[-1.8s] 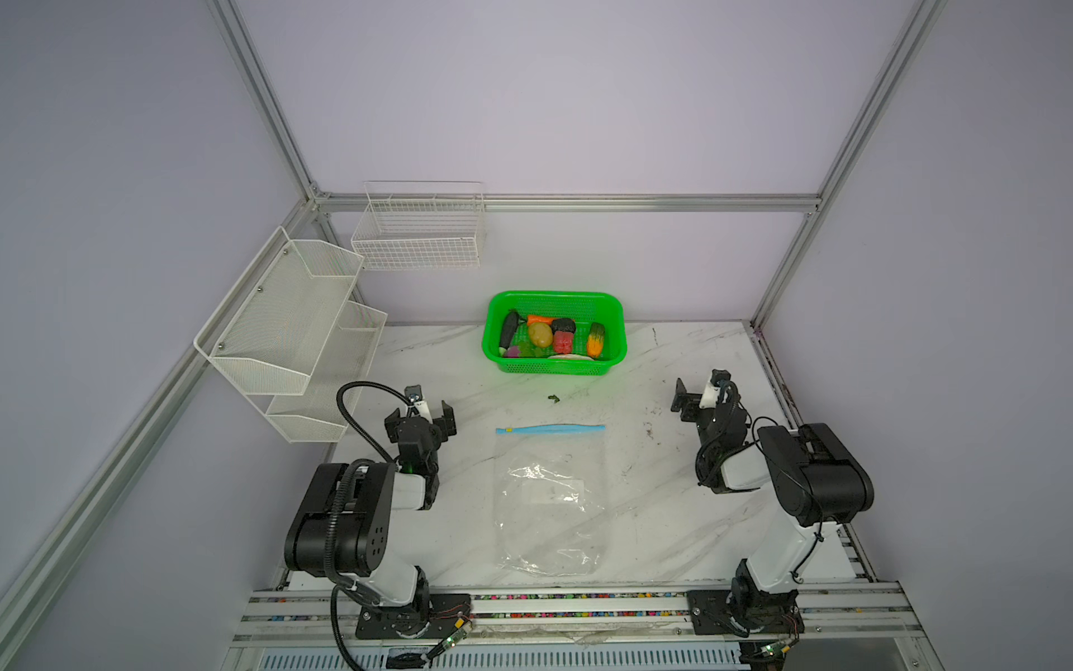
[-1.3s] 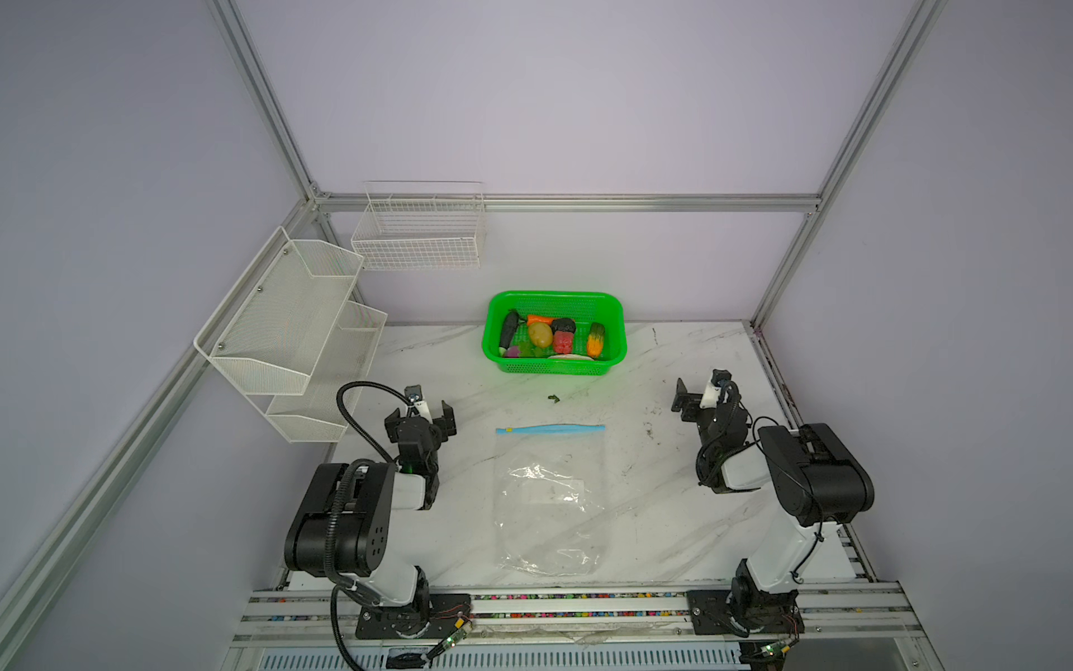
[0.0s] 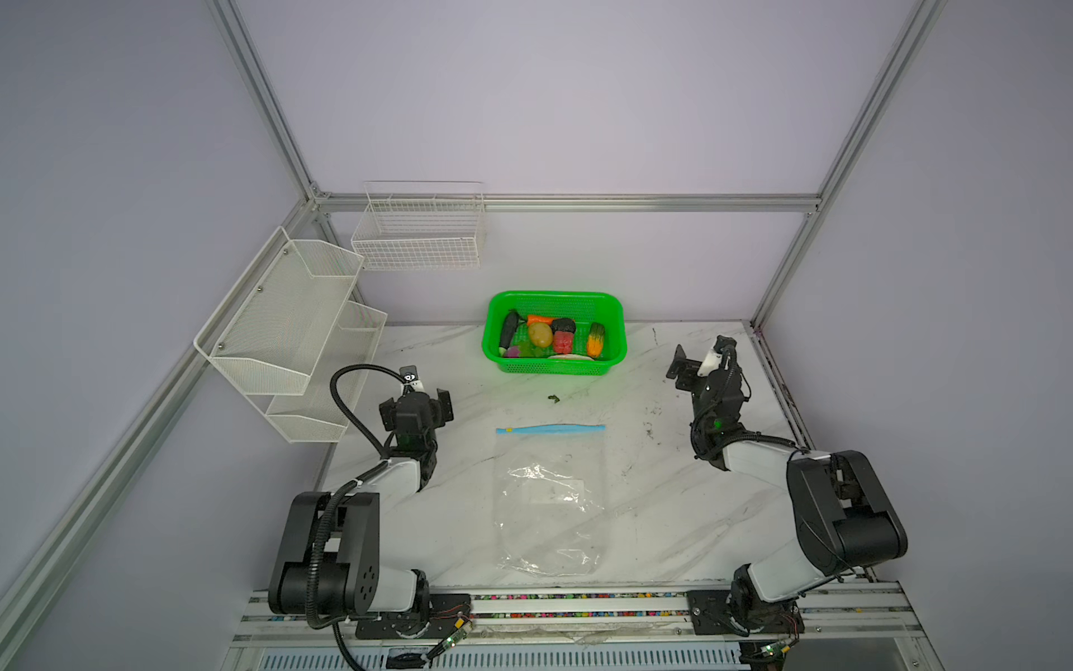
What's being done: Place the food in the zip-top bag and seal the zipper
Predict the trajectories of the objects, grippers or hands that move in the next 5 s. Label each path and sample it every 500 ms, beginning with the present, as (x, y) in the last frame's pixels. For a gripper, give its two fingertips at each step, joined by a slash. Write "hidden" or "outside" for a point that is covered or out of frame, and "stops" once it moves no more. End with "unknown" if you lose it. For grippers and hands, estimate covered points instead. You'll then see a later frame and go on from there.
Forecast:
clear zip-top bag with blue zipper: (550, 498) (550, 498) (550, 498) (550, 498) (550, 498) (550, 498) (550, 498) (550, 499) (543, 501) (530, 501) (524, 497)
robot's left gripper: (395, 399)/(438, 391) (429, 380)/(464, 365) (467, 352)/(496, 335) (496, 347)/(523, 333) (501, 351)/(530, 338) (470, 368)/(505, 353) (478, 454)/(514, 439) (492, 477)/(528, 461) (499, 472)/(534, 457) (474, 478)/(510, 459) (486, 469)/(520, 451)
robot's right gripper: (680, 347)/(721, 356) (620, 366)/(649, 376) (604, 359)/(627, 372) (606, 347)/(625, 361) (616, 344)/(636, 358) (631, 361)/(656, 374) (609, 438)/(634, 447) (590, 488)/(615, 492) (569, 514)/(592, 513) (561, 524)/(583, 520) (545, 534)/(567, 526)

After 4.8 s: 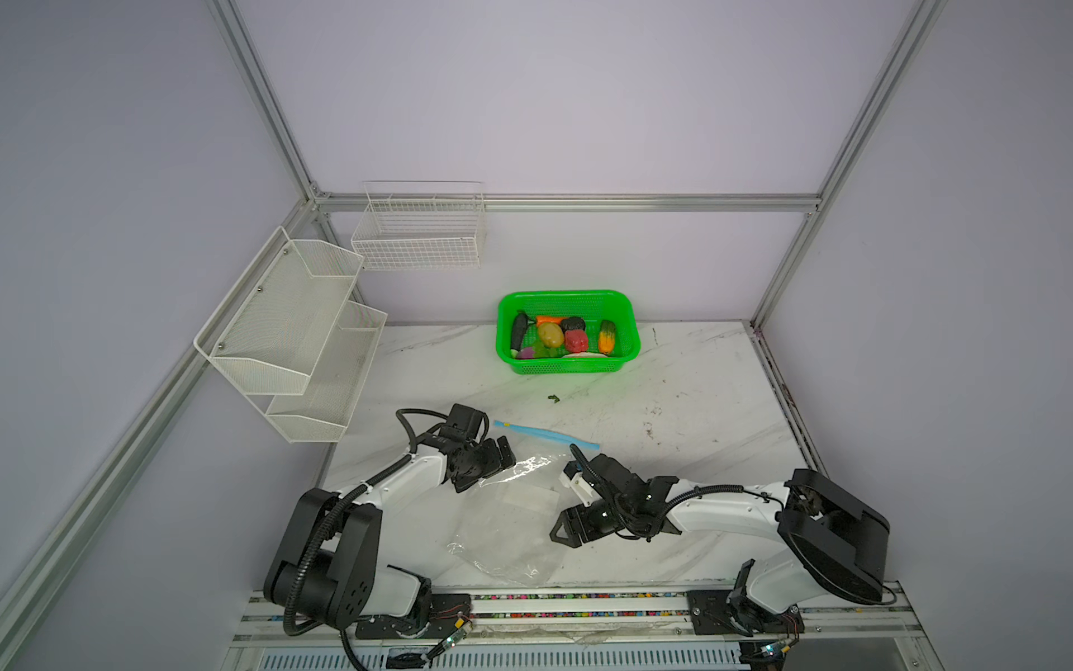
clear zip-top bag with blue zipper: (525, 500) (522, 493) (519, 486) (516, 480) (516, 480) (510, 485) (505, 490) (501, 494) (490, 497) (469, 500) (454, 501)
robot's left gripper: (479, 478)/(514, 459) (494, 456)/(527, 439) (494, 440)/(528, 425) (484, 464)/(519, 448) (488, 490)/(522, 471) (489, 493)/(523, 474) (490, 490)/(524, 472) (491, 486)/(525, 469) (492, 467)/(526, 451) (501, 429)/(530, 418) (502, 428)/(526, 423)
robot's right gripper: (552, 535)/(574, 528) (538, 532)/(559, 523) (530, 528)/(557, 516) (552, 456)/(577, 446) (558, 436)/(580, 427) (549, 440)/(565, 433) (551, 457)/(563, 454) (548, 454)/(556, 453) (556, 457)/(557, 457) (532, 462)/(532, 461) (517, 474)/(518, 473)

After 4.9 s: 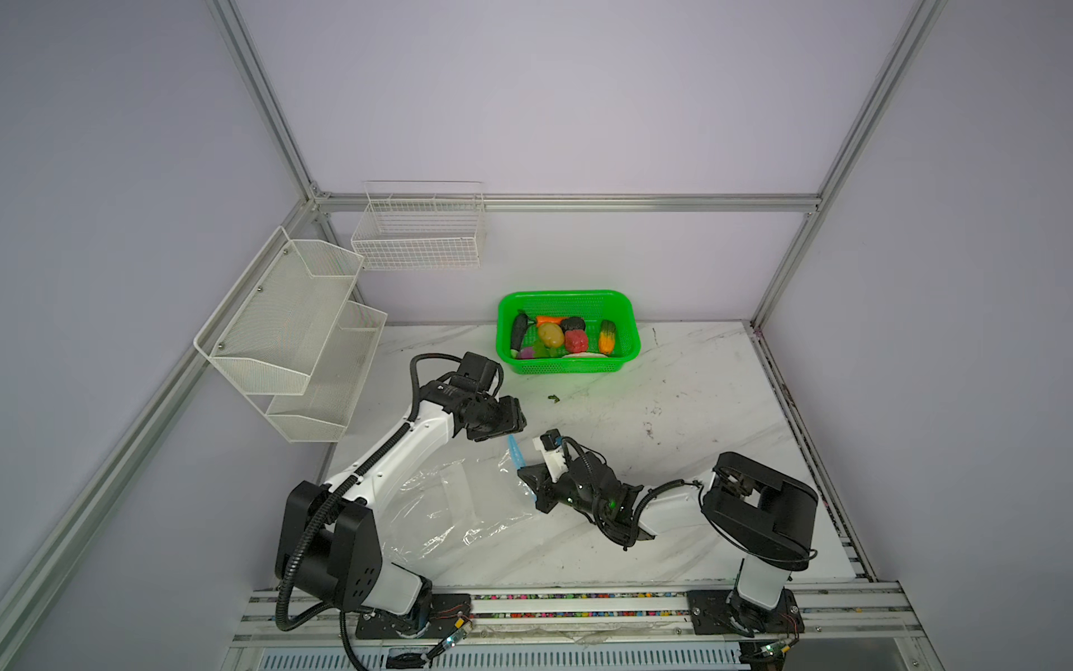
clear zip-top bag with blue zipper: (456, 502) (446, 498) (444, 495) (444, 492) (447, 490) (449, 488) (452, 482) (457, 477) (461, 473) (468, 468) (473, 465)
robot's left gripper: (502, 429)/(526, 423) (494, 434)/(511, 433) (494, 444)/(510, 445) (499, 451)/(511, 453) (504, 447)/(506, 448) (504, 445)/(505, 446) (506, 436)/(508, 436) (508, 432)/(509, 432) (511, 423)/(512, 424) (507, 427)/(508, 427) (500, 426)/(501, 426)
robot's right gripper: (519, 472)/(520, 472) (507, 473)/(508, 473) (508, 473)/(509, 473) (507, 472)/(508, 471) (506, 473)/(507, 473) (512, 478)/(528, 466) (533, 434)/(549, 428) (517, 431)/(531, 424) stops

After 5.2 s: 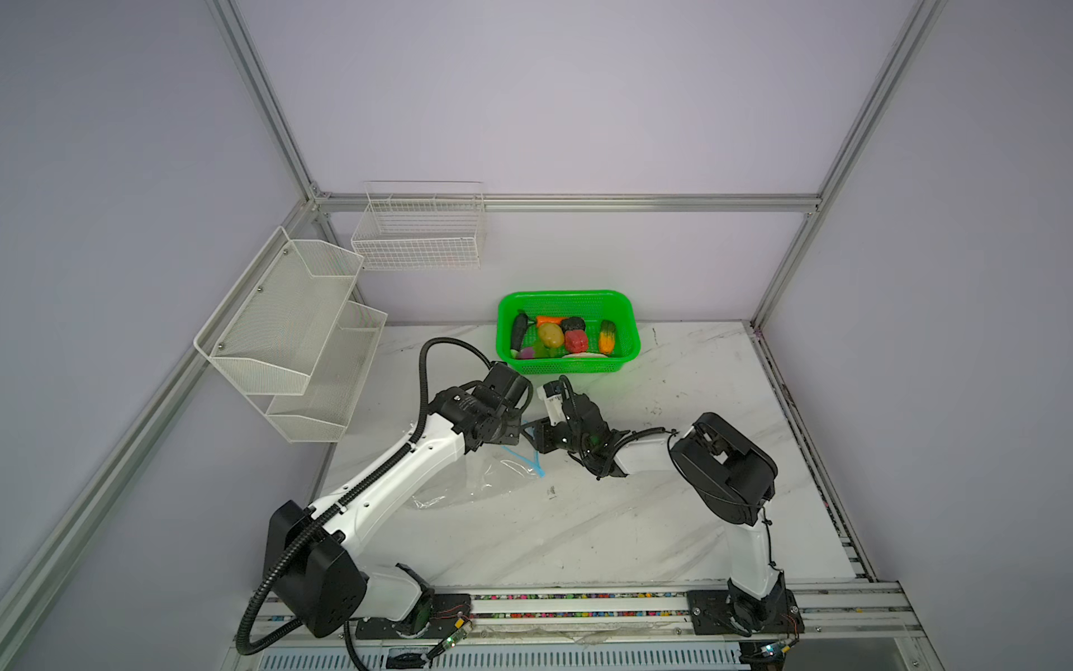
clear zip-top bag with blue zipper: (474, 465) (462, 470) (458, 471) stops
robot's right gripper: (521, 428)/(530, 425) (529, 423)/(543, 420) (554, 382)/(570, 379) (571, 361)/(588, 359) (570, 342)/(588, 339) (572, 342)/(597, 337) (567, 341)/(591, 336) (568, 339)/(584, 336) (570, 335)/(585, 333) (574, 330)/(589, 328) (580, 345)/(595, 345)

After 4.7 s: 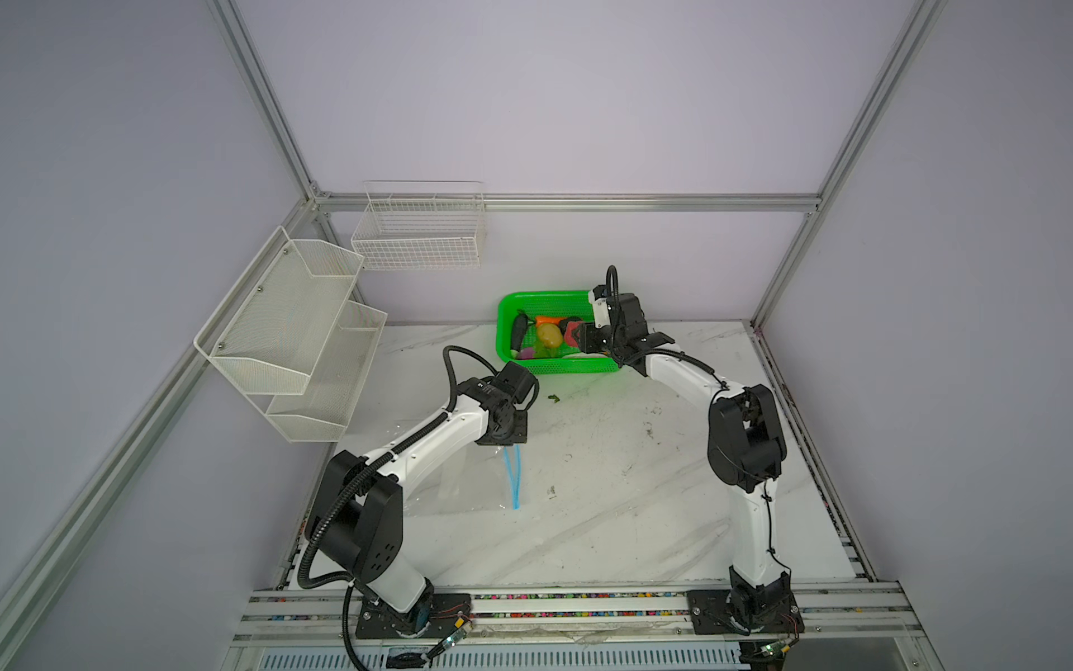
clear zip-top bag with blue zipper: (453, 473) (454, 473) (457, 472) (461, 470) (467, 468) (472, 466) (477, 465) (480, 465) (479, 461) (478, 457) (477, 450)
red toy pepper: (577, 334) (577, 374) (559, 403) (541, 424) (533, 434) (527, 438) (519, 447) (518, 457) (516, 456) (514, 453) (507, 451)
robot's left gripper: (506, 436)/(507, 436) (509, 437)/(510, 437) (513, 433)/(514, 433) (515, 430)/(516, 430) (517, 425)/(518, 425) (518, 421)/(519, 421) (519, 421)/(520, 421) (519, 421)/(520, 420) (517, 418)/(518, 418) (515, 416)/(516, 415) (508, 409)/(509, 409)
robot's right gripper: (574, 333)/(590, 331) (580, 367)/(593, 367) (554, 416)/(564, 417) (540, 421)/(549, 421) (534, 431)/(543, 431) (525, 433)/(535, 432) (521, 439)/(534, 438) (517, 439)/(535, 437) (532, 427)/(550, 425) (538, 450)/(550, 450) (535, 443)/(536, 443)

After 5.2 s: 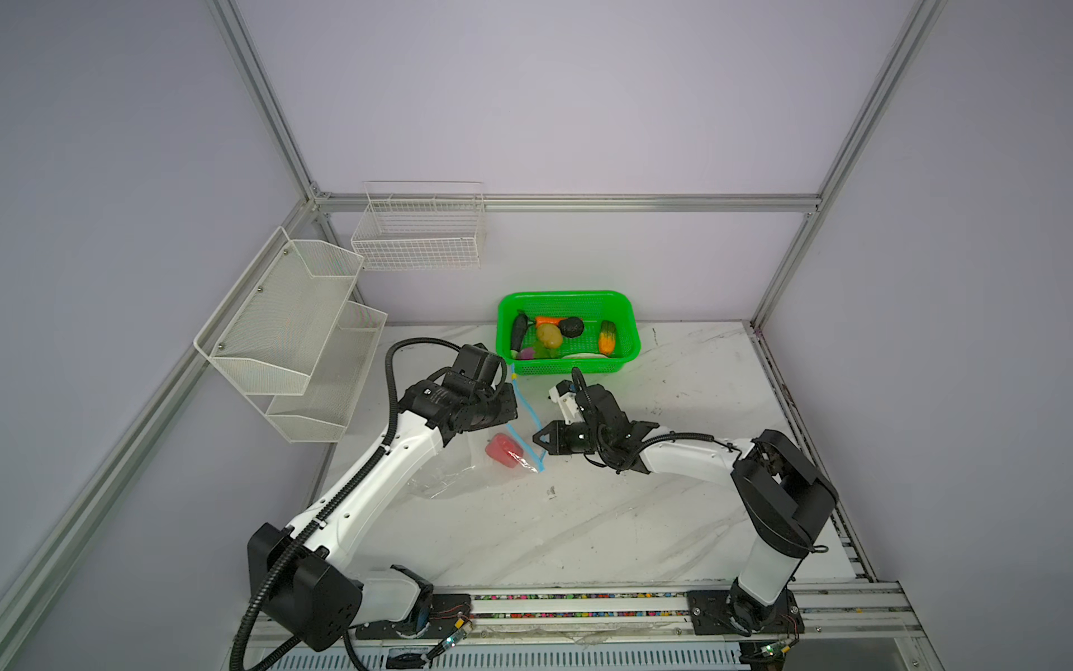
green plastic basket: (568, 332) (568, 332) (568, 332) (568, 332) (568, 332) (568, 332) (568, 332) (568, 332) (567, 340) (568, 349) (568, 354)
clear zip-top bag with blue zipper: (476, 446) (474, 441) (474, 429) (470, 422) (454, 431) (454, 448) stops
red toy pepper: (505, 450) (496, 445) (500, 429) (488, 443) (466, 458) (449, 476) stops
robot's left gripper: (507, 407)/(508, 407) (496, 410)/(498, 409) (483, 404)/(484, 404) (467, 393)/(468, 393) (457, 394)/(458, 394) (487, 411)/(488, 410) (503, 417)/(504, 417) stops
robot's right gripper: (533, 439)/(535, 439) (522, 428)/(523, 428) (508, 402)/(509, 402) (509, 403)/(511, 403) (496, 424)/(498, 424) (506, 443)/(514, 444) (546, 374)/(564, 376) (560, 340)/(579, 340) (567, 357)/(585, 355) (565, 367)/(583, 365) (559, 363)/(578, 360)

